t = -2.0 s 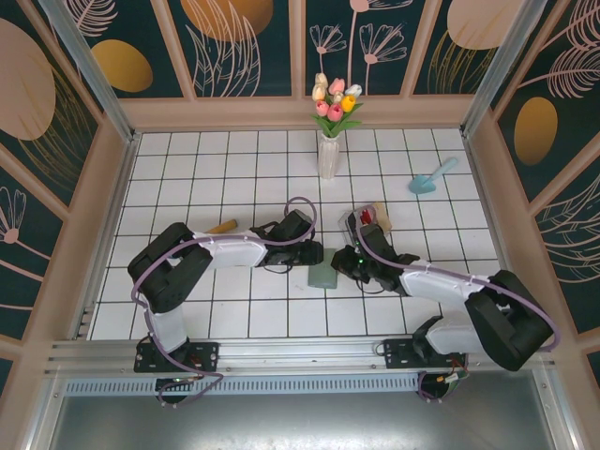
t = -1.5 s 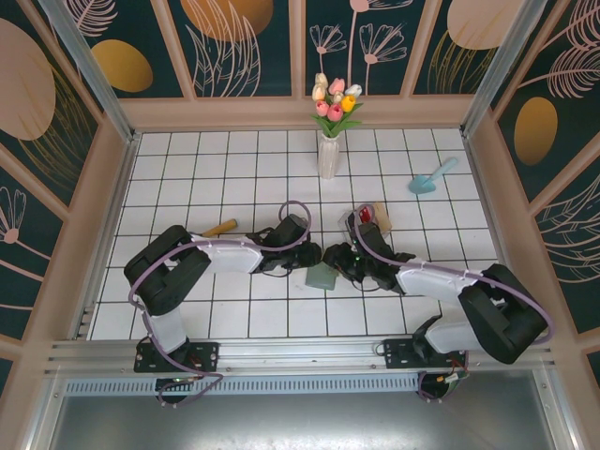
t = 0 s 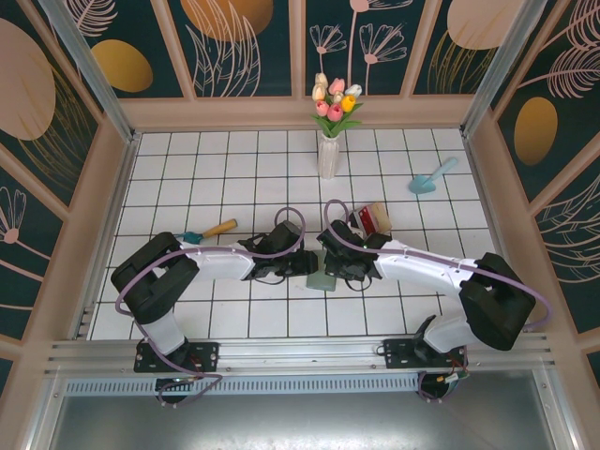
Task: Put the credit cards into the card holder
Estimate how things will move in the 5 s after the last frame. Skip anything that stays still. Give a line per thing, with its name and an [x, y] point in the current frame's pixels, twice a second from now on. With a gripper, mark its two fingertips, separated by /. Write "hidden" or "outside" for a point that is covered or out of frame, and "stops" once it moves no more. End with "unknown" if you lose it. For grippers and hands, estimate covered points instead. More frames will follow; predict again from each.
robot's left gripper: [303, 267]/[315, 266] [303, 268]/[315, 266] [304, 268]/[314, 267] [306, 268]/[315, 267] [306, 268]/[314, 267] [307, 268]/[314, 267] [305, 268]/[312, 267] [291, 257]/[307, 254] [264, 226]/[281, 223] [277, 243]/[292, 240] [275, 248]/[290, 245]
robot's right gripper: [334, 267]/[339, 268] [337, 266]/[338, 266] [326, 264]/[326, 264] [323, 265]/[324, 265] [322, 266]/[323, 266] [324, 269]/[325, 269] [321, 269]/[322, 269] [337, 231]/[357, 239] [353, 226]/[370, 231] [322, 261]/[339, 261] [325, 261]/[333, 261]

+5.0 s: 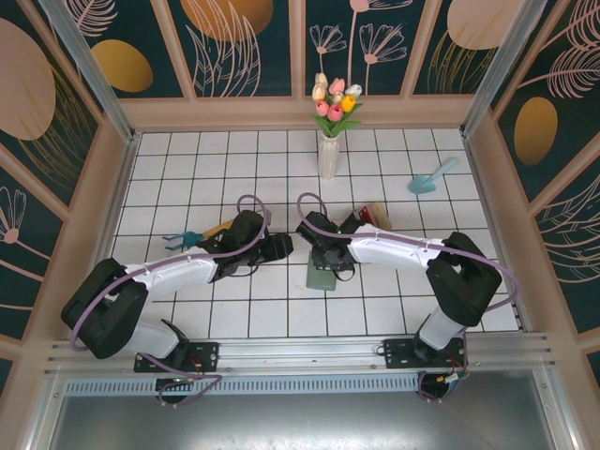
robot's left gripper: [275, 248]/[290, 245] [277, 251]/[291, 247] [295, 262]/[306, 260] [306, 268]/[314, 268] [308, 267]/[314, 267] [308, 267]/[314, 266] [308, 267]/[313, 267] [308, 267]/[313, 266] [304, 261]/[309, 260] [306, 262]/[311, 261] [307, 265]/[315, 264]
robot's right gripper: [325, 261]/[333, 261] [330, 263]/[331, 263] [327, 262]/[328, 262] [324, 262]/[325, 262] [324, 263]/[324, 263] [322, 265]/[323, 265] [323, 266]/[323, 266] [322, 267]/[323, 267] [319, 262]/[320, 262] [323, 252]/[326, 254] [332, 247]/[340, 251]

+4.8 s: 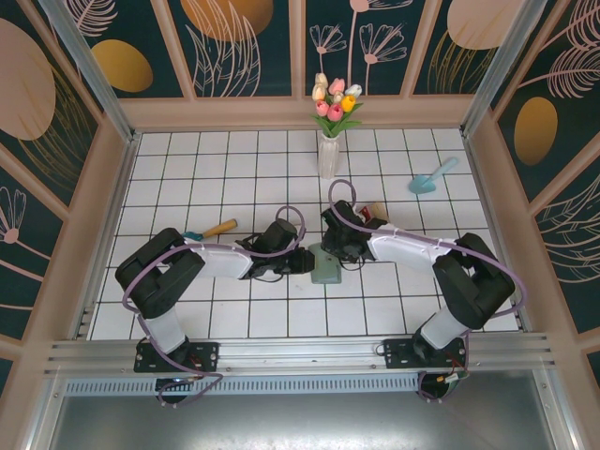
robot's left gripper: [308, 265]/[313, 264] [308, 264]/[318, 264] [308, 264]/[318, 264] [309, 264]/[317, 264] [309, 264]/[317, 264] [308, 263]/[319, 263] [309, 261]/[315, 261] [309, 261]/[315, 261] [309, 261]/[316, 261] [252, 219]/[280, 214] [151, 224]/[184, 210]
robot's right gripper: [329, 244]/[336, 248] [331, 252]/[344, 256] [329, 259]/[343, 261] [325, 258]/[338, 260] [333, 259]/[333, 259] [332, 254]/[332, 254] [326, 255]/[326, 256] [324, 258]/[325, 258] [324, 258]/[324, 259] [400, 199]/[425, 215] [430, 222]/[457, 233]

